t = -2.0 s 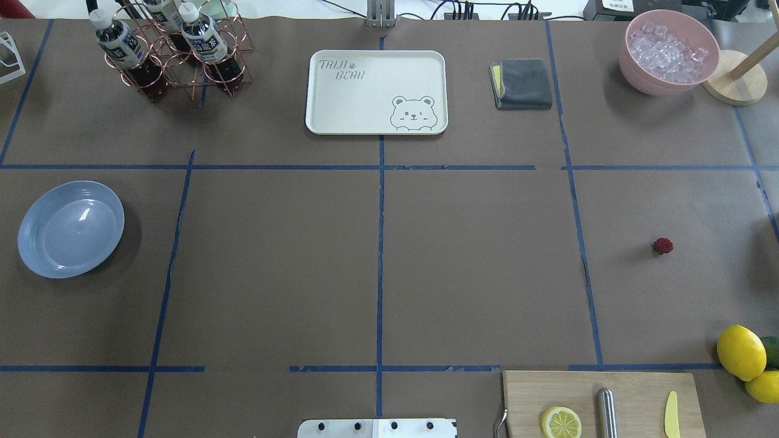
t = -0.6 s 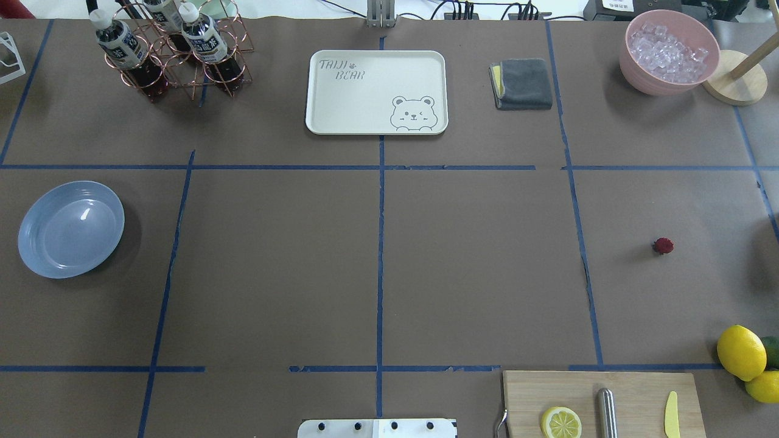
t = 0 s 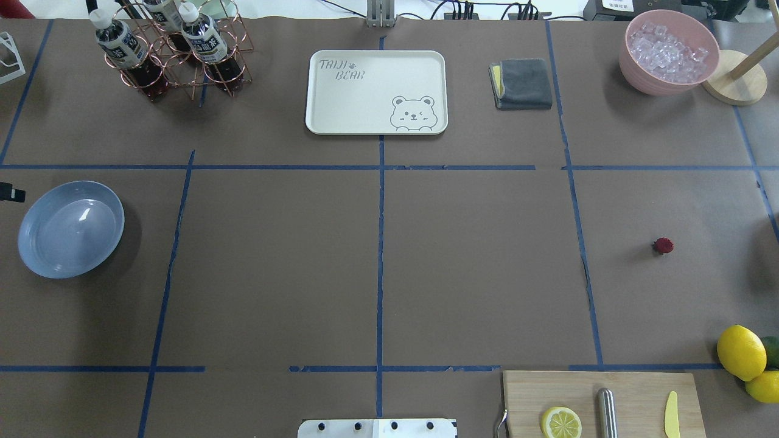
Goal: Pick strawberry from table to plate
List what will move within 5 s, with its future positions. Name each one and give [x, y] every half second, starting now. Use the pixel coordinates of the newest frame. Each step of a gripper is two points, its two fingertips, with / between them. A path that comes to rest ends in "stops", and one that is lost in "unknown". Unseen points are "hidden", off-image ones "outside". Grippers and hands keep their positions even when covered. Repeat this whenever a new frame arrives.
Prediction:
blue plate: [71, 229] [71, 229] [71, 229] [87, 214] [108, 194] [130, 174] [223, 193] [322, 214] [381, 229] stops
robot's left gripper: outside/[24, 197] [10, 215]/[48, 214] [23, 219]/[52, 220] [33, 222]/[41, 223] [43, 224]/[45, 225] [75, 180]/[77, 180] [234, 189]/[236, 188] [320, 231]/[322, 230] [332, 246]/[334, 245] [331, 247]/[337, 244] [314, 250]/[347, 234]
robot's right gripper: outside outside outside outside outside outside outside outside outside [745, 164]/outside [706, 190]/[753, 197]

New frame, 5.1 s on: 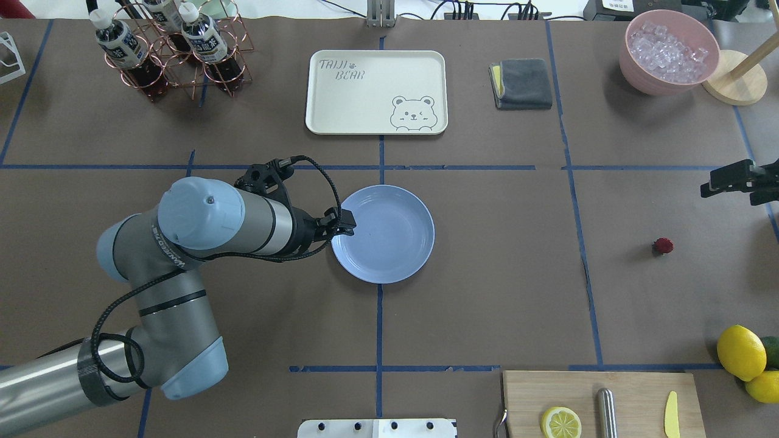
red strawberry: [662, 246] [662, 246] [662, 246] [662, 246] [662, 246] [662, 246] [662, 245] [659, 235] [609, 202] [504, 192] [424, 211]
robot's left gripper: [308, 247]/[346, 230] [267, 205]/[313, 189] [236, 177]/[283, 163] [210, 173]/[258, 162] [201, 169]/[250, 158] [201, 169]/[249, 158] [200, 169]/[248, 158] [182, 160]/[231, 151] [83, 124]/[136, 134] outside/[11, 117] outside
robot's right gripper: [702, 193]/[748, 200] [675, 226]/[721, 228] [657, 239]/[701, 239] [640, 236]/[684, 235] [643, 239]/[681, 238] [643, 243]/[678, 243] [649, 244]/[667, 244] [647, 233]/[663, 233] [603, 202]/[619, 201] [490, 186]/[508, 186] [404, 221]/[421, 219]

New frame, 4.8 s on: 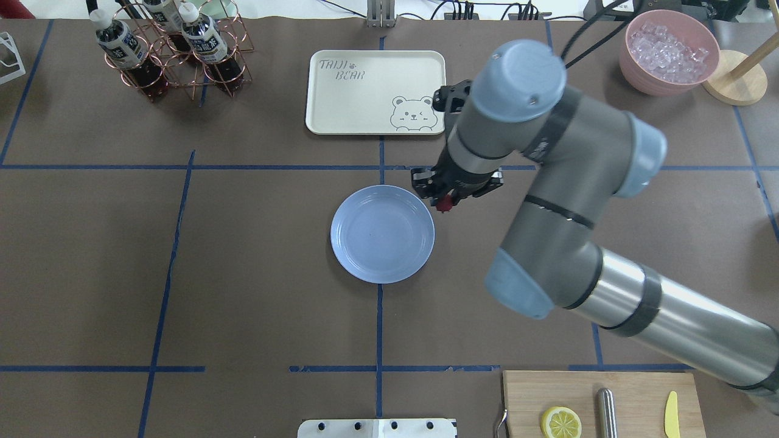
red strawberry: [444, 202] [398, 224] [376, 230] stops
robot's right gripper: [435, 202]/[453, 201] [381, 232]/[398, 230] [366, 230]/[382, 228] [368, 228]/[384, 225] [368, 229]/[390, 226] [369, 201]/[417, 196] [515, 150]/[568, 137] [718, 130]/[768, 114] outside outside outside

